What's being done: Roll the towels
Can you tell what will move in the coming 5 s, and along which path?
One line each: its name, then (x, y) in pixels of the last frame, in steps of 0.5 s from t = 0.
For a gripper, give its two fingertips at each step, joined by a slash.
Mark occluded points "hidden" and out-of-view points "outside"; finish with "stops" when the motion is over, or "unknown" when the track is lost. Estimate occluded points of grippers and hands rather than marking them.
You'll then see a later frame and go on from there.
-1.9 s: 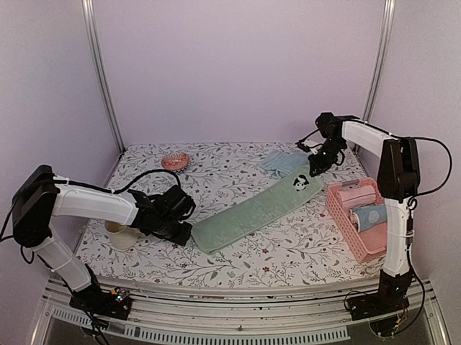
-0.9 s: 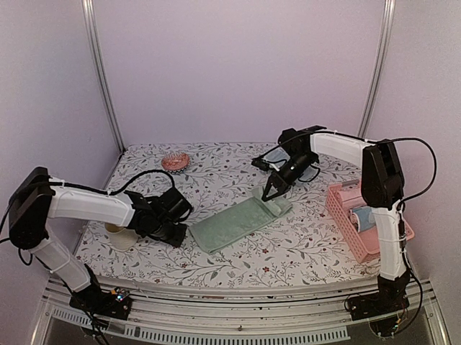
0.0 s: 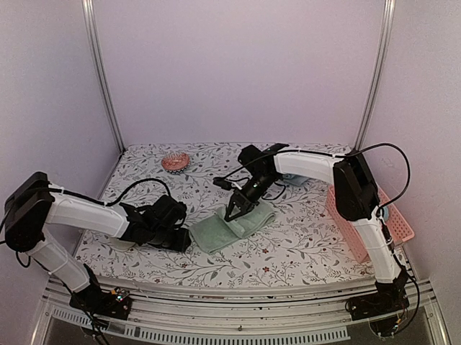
robot's left gripper: (181, 242)/(191, 243) (185, 242)/(193, 243) (187, 242)/(194, 242) (187, 242)/(195, 242) (188, 242)/(195, 242) (177, 233)/(185, 234) (197, 220)/(202, 221) (190, 234)/(193, 235) (192, 201)/(195, 202) (204, 231)/(204, 231) (208, 223)/(208, 223)
robot's right gripper: (228, 219)/(228, 219) (216, 217)/(216, 217) (209, 224)/(209, 224) (206, 225)/(206, 225) (204, 228)/(207, 228) (220, 213)/(223, 211) (242, 199)/(243, 198) (257, 213)/(258, 213) (263, 228)/(264, 227) (268, 241)/(268, 240) (264, 257)/(265, 257)

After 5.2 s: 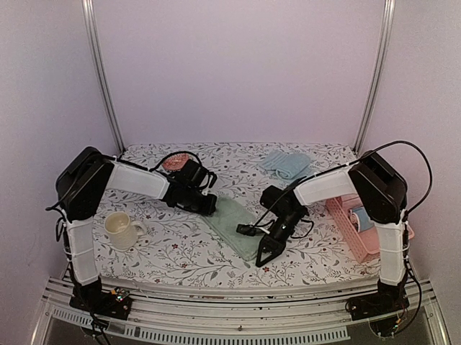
robot's left gripper: (213, 209)/(213, 209) (218, 199)/(218, 199) (228, 223)/(228, 223) (225, 219)/(225, 219) (215, 206)/(216, 207) (205, 221)/(215, 228) (203, 221)/(215, 232) (229, 235)/(233, 246) (227, 240)/(229, 250) (226, 243)/(227, 251) (235, 250)/(235, 250)
robot's right gripper: (258, 265)/(258, 264) (266, 231)/(266, 230) (268, 230)/(269, 229) (256, 252)/(257, 251) (266, 231)/(267, 229) (248, 204)/(249, 202) (245, 191)/(247, 189) (268, 167)/(273, 155) (280, 218)/(281, 210) (279, 224)/(279, 217) (274, 253)/(273, 244)

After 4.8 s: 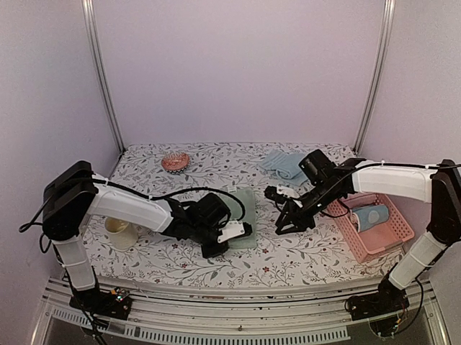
green towel: (236, 218) (239, 224) (243, 228) stops
robot's left gripper: (226, 246)/(227, 248) (250, 254)/(250, 254) (248, 257)/(248, 257) (246, 258)/(246, 258) (246, 257)/(246, 257) (240, 251)/(240, 251) (239, 251)/(239, 251) (227, 248)/(227, 248) (225, 247)/(227, 251) (242, 250)/(243, 255) (243, 251)/(244, 256)
robot's right gripper: (277, 233)/(277, 226) (273, 269)/(270, 258) (265, 262)/(263, 249) (264, 261)/(262, 251) (262, 258)/(260, 247) (258, 252)/(258, 251) (260, 254)/(259, 253) (256, 253)/(256, 253) (255, 253)/(255, 253) (255, 254)/(255, 254) (261, 254)/(261, 253)

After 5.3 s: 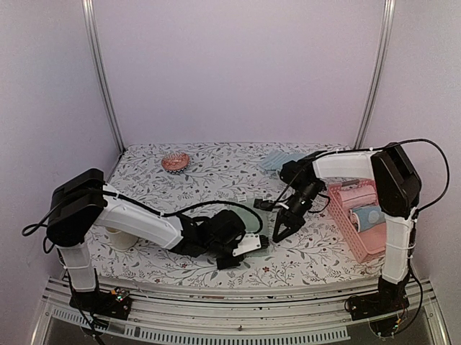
robot's left gripper: (243, 251)/(244, 257) (241, 249)/(243, 257) (245, 246)/(245, 246) (250, 258)/(250, 258) (254, 257)/(254, 257) (253, 257)/(253, 257) (250, 257)/(251, 257) (216, 233)/(221, 240) (242, 243)/(246, 255) (247, 252)/(248, 259) (249, 260)/(249, 261)
robot's right gripper: (275, 242)/(275, 239) (260, 226)/(261, 223) (268, 225)/(269, 222) (297, 222)/(297, 217) (274, 259)/(272, 251) (262, 257)/(260, 249) (259, 258)/(259, 257) (258, 252)/(258, 251) (260, 254)/(260, 254) (260, 255)/(260, 254) (269, 245)/(268, 243)

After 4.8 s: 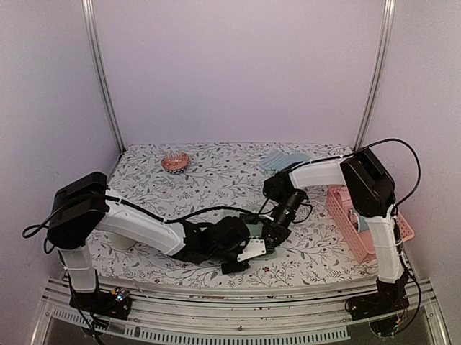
green towel: (246, 234) (251, 237) (253, 239) (253, 240) (250, 247) (248, 247) (248, 246) (248, 246) (247, 246) (243, 245) (243, 245)
robot's left gripper: (249, 257)/(249, 258) (253, 261)/(254, 261) (256, 263)/(256, 263) (256, 263)/(256, 263) (231, 251)/(235, 258) (220, 255)/(225, 266) (245, 260)/(246, 272) (247, 266)/(247, 268) (244, 262)/(244, 263) (248, 260)/(248, 261) (247, 259)/(247, 259)
robot's right gripper: (264, 253)/(263, 252) (287, 235)/(286, 229) (271, 262)/(268, 251) (267, 266)/(263, 256) (264, 271)/(263, 269) (256, 261)/(256, 260) (258, 262)/(257, 262) (261, 258)/(260, 255) (279, 245)/(277, 239) (262, 266)/(258, 255) (259, 263)/(256, 253)

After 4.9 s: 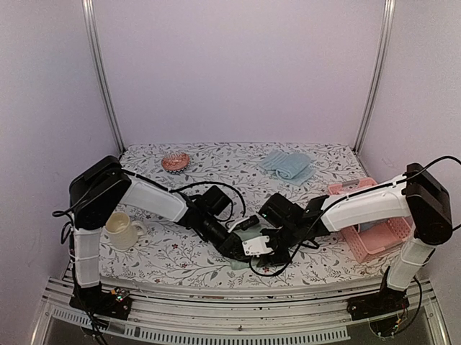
robot's left gripper: (247, 260)/(247, 260) (244, 256)/(245, 257) (217, 240)/(222, 247) (236, 250)/(240, 263) (244, 259)/(245, 264) (246, 267)/(246, 268) (247, 261)/(247, 262) (247, 261)/(247, 261) (236, 254)/(239, 257) (220, 247)/(226, 261) (238, 254)/(242, 272)
robot's right gripper: (259, 264)/(257, 254) (256, 256)/(255, 253) (252, 260)/(251, 257) (254, 260)/(253, 259) (256, 263)/(256, 263) (271, 238)/(269, 232) (276, 246)/(275, 235) (262, 263)/(259, 250) (258, 265)/(257, 262) (253, 262)/(252, 261) (254, 266)/(253, 265)

